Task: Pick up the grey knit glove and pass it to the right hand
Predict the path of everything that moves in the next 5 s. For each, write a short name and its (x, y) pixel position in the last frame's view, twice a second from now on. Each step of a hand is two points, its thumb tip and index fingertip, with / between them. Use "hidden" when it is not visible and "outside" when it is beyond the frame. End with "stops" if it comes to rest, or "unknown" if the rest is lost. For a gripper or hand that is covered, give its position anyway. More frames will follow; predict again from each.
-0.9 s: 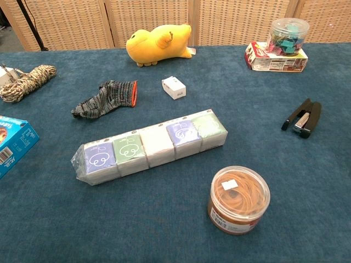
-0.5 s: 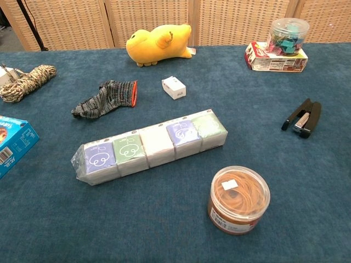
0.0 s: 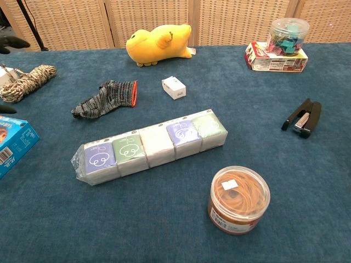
grey knit glove with orange cuff: (107, 99) (107, 99) (107, 99) (106, 100) (106, 99) (116, 93) (132, 85) (176, 78) (196, 81) (195, 78) (193, 81)
left robot hand: (16, 111)/(30, 45) (84, 107)/(93, 58) (102, 115)/(109, 71) (107, 113)/(113, 82) (107, 107)/(114, 85) (117, 96)/(127, 76) (133, 88)/(152, 63) (177, 80)/(203, 55) (199, 82)/(221, 60) (199, 78)/(223, 55) (196, 81)/(219, 59)
right robot hand: outside outside outside outside outside outside outside (350, 153)/(319, 81) (326, 166)/(260, 91) (305, 176)/(243, 106) (306, 175)/(251, 101)

